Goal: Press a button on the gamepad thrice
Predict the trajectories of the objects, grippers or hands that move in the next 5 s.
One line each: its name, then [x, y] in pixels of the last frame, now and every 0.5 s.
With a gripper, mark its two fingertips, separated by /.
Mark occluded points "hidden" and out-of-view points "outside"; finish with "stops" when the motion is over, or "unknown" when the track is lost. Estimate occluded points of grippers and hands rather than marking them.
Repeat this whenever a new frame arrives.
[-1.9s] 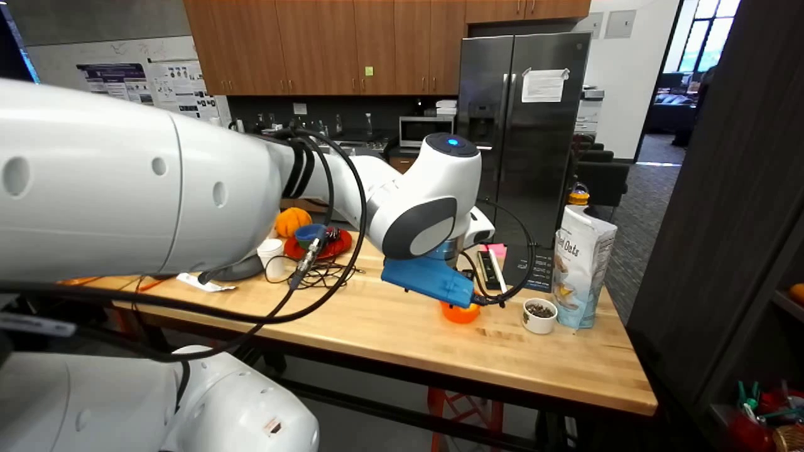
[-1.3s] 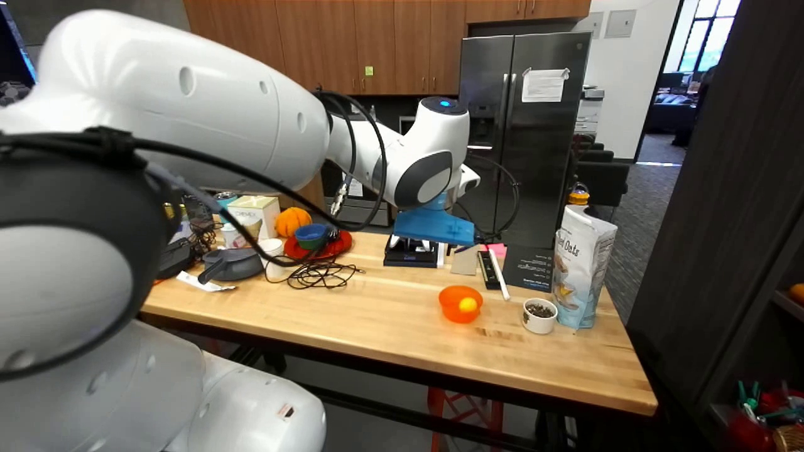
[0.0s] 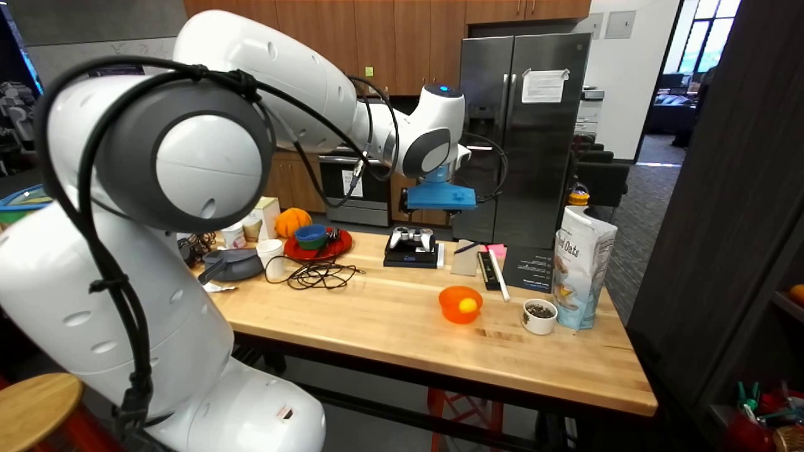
gripper: [446, 224]/[413, 223] [441, 214]/[409, 216] [440, 207]/[410, 210] [441, 198]/[413, 202] [437, 197]/[415, 200] [427, 198]/[420, 199] [426, 206]/[426, 206] [426, 210]/[426, 210] [424, 214]/[424, 215] stops

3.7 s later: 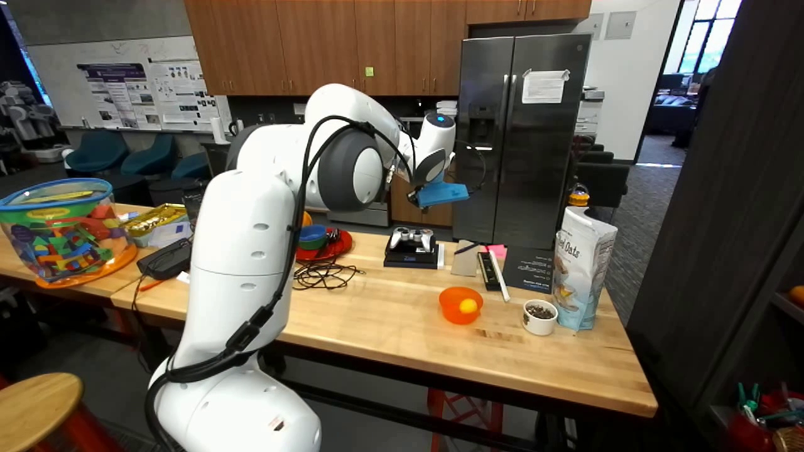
gripper: [425, 212]/[425, 212] [424, 215]/[423, 215] [425, 218]/[425, 218] [424, 221]/[424, 222] [425, 223]/[425, 223] [426, 226]/[425, 226] stops

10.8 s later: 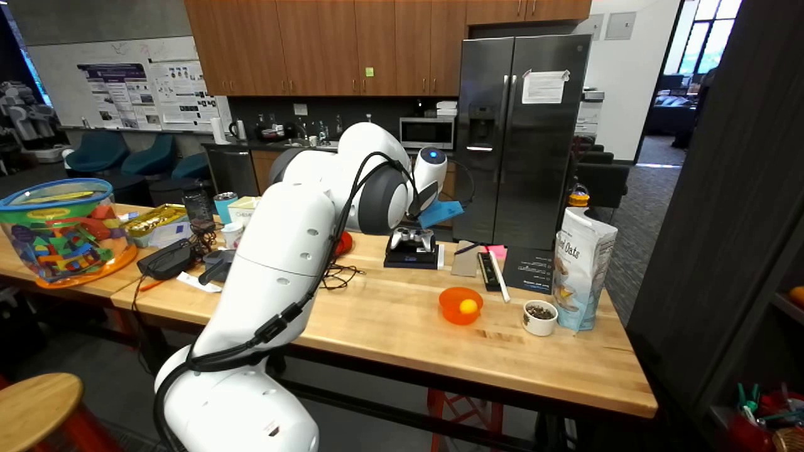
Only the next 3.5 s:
gripper: [421, 221]/[421, 222] [423, 222]/[423, 223] [422, 227]/[422, 227] [422, 227]/[422, 227] [421, 214]/[421, 214] [417, 205]/[417, 205] [400, 212]/[399, 212] [417, 219]/[406, 219]

